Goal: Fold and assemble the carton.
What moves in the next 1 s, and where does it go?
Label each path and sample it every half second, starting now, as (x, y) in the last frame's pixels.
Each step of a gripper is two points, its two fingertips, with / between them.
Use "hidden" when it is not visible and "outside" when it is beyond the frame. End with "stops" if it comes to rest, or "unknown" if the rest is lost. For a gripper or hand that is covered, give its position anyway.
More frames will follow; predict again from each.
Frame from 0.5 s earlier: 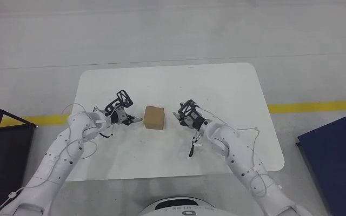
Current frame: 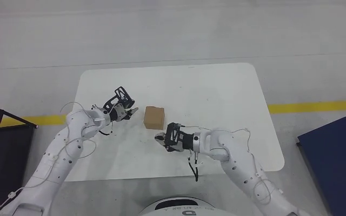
robot's left gripper: (133, 101)/(139, 110) (137, 107)/(137, 107) (139, 101)/(139, 101)
robot's right gripper: (154, 140)/(154, 139) (155, 122)/(155, 121) (168, 120)/(168, 119)

